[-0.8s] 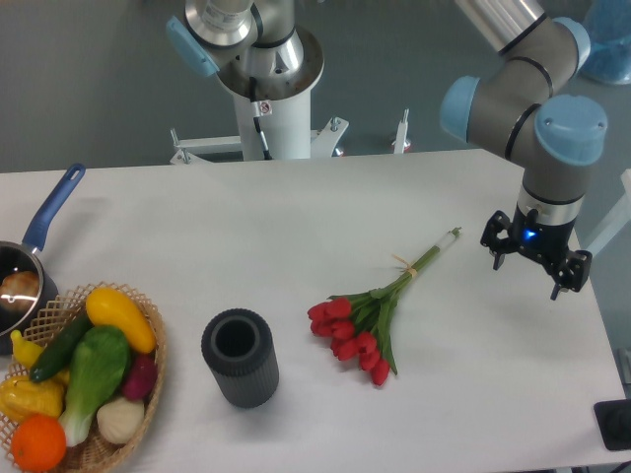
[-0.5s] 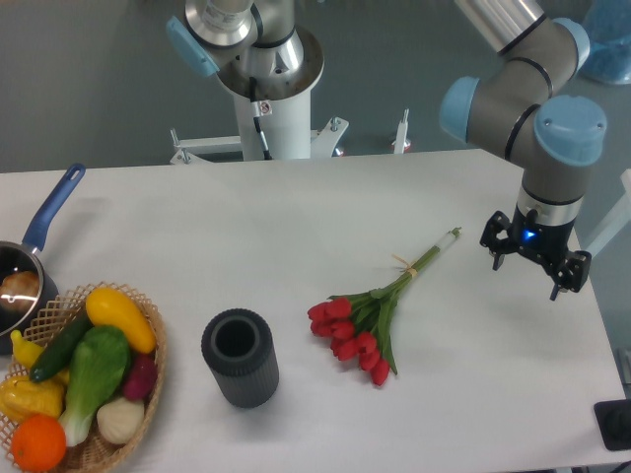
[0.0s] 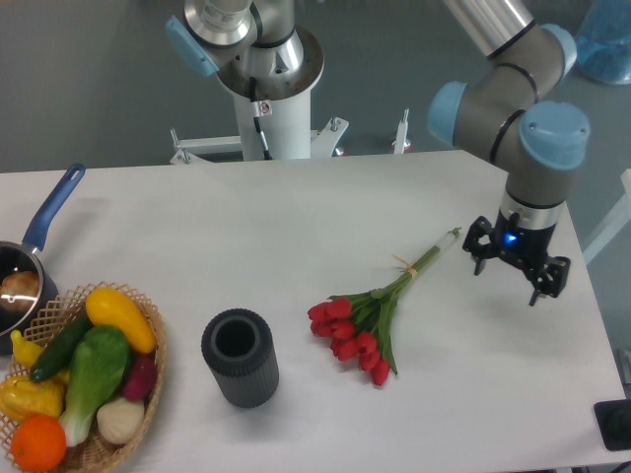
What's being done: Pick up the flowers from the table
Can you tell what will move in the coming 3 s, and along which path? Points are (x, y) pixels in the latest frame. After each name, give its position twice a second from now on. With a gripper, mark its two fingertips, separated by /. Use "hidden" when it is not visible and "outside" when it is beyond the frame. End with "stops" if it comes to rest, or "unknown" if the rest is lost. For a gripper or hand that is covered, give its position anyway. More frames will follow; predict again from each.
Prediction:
bouquet of red tulips: (373, 313) (373, 313) (373, 313) (373, 313) (370, 312) (385, 315) (405, 319)
gripper: (537, 300)/(486, 272) (461, 303)/(418, 273) (406, 324)/(364, 293) (384, 312)/(344, 280) (382, 313)/(355, 291) (373, 302)/(373, 302) (415, 305)/(415, 305)

